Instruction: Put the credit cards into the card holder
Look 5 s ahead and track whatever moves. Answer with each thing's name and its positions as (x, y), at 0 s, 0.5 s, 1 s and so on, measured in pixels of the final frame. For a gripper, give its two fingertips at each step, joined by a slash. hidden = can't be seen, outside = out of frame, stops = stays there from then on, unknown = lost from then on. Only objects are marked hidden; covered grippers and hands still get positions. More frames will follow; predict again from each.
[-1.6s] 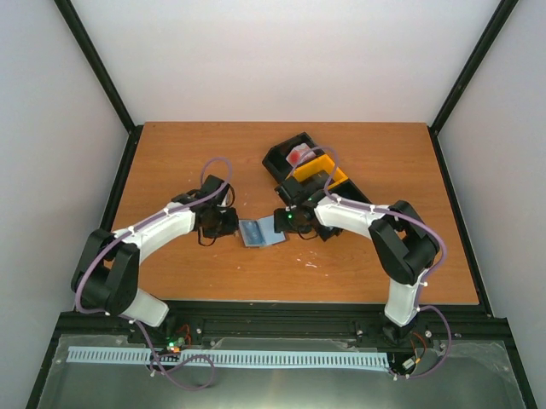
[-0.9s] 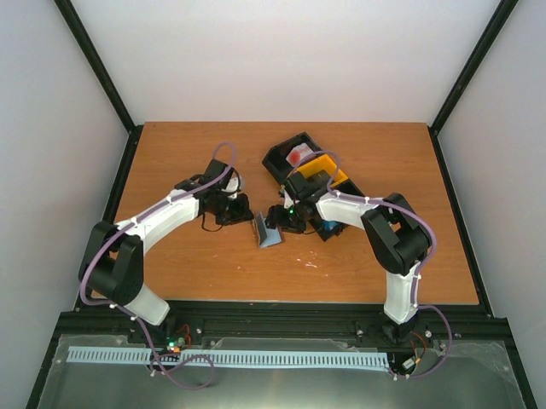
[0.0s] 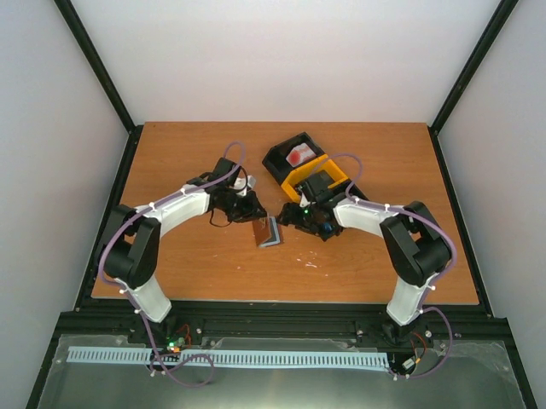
brown leather card holder: (267, 231) (268, 232) (268, 233) (267, 232) (272, 229) (275, 224) (279, 224) (281, 223) (280, 222) (279, 220) (277, 217)
robot's left gripper: (263, 217)/(267, 215) (273, 220)/(281, 215) (272, 221)/(279, 217) (270, 220)/(276, 217) (261, 224)/(267, 221) (260, 227)/(266, 225) (275, 219)/(280, 218) (278, 219)/(283, 217) (273, 217)/(284, 215) (258, 230)/(272, 222) (266, 224)/(276, 215)
robot's right gripper: (277, 220)/(295, 226) (283, 214)/(301, 219) (279, 224)/(293, 221) (279, 231)/(291, 225) (284, 219)/(296, 214) (290, 215)/(301, 211) (293, 215)/(300, 213) (288, 222)/(300, 219) (290, 228)/(297, 227) stops

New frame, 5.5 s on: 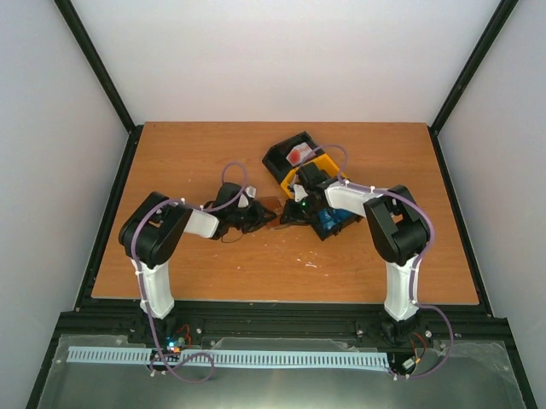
brown leather card holder: (271, 213) (267, 183) (270, 169) (270, 167) (267, 170) (266, 165) (264, 172) (264, 184) (270, 219) (273, 240) (273, 243)
robot's left gripper: (274, 218)/(276, 217) (265, 188)/(268, 189) (260, 171)/(263, 176) (260, 164)/(262, 168) (257, 159)/(266, 174) (235, 177)/(262, 190) (248, 189)/(251, 181) (258, 183)/(258, 182) (265, 216)/(266, 215) (269, 238)/(271, 237) (268, 242)/(270, 241)
robot's right gripper: (281, 223)/(288, 224) (287, 193)/(303, 197) (286, 151)/(293, 171) (279, 148)/(284, 172) (271, 161)/(272, 163) (272, 156)/(273, 157) (269, 161)/(270, 163) (268, 173)/(270, 178) (287, 207)/(301, 213) (286, 233)/(301, 236) (286, 237)/(301, 240)

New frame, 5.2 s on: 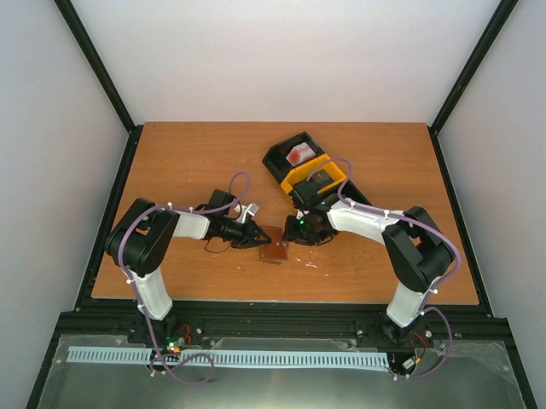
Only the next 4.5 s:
robot's left gripper: (268, 242)/(270, 241) (252, 241)/(264, 237) (263, 242)/(267, 241) stops
robot's right gripper: (283, 239)/(295, 241) (274, 240)/(284, 241) (279, 243)/(285, 244) (281, 239)/(291, 241) (282, 246)/(289, 247) (278, 245)/(285, 247) (276, 244)/(282, 246) stops

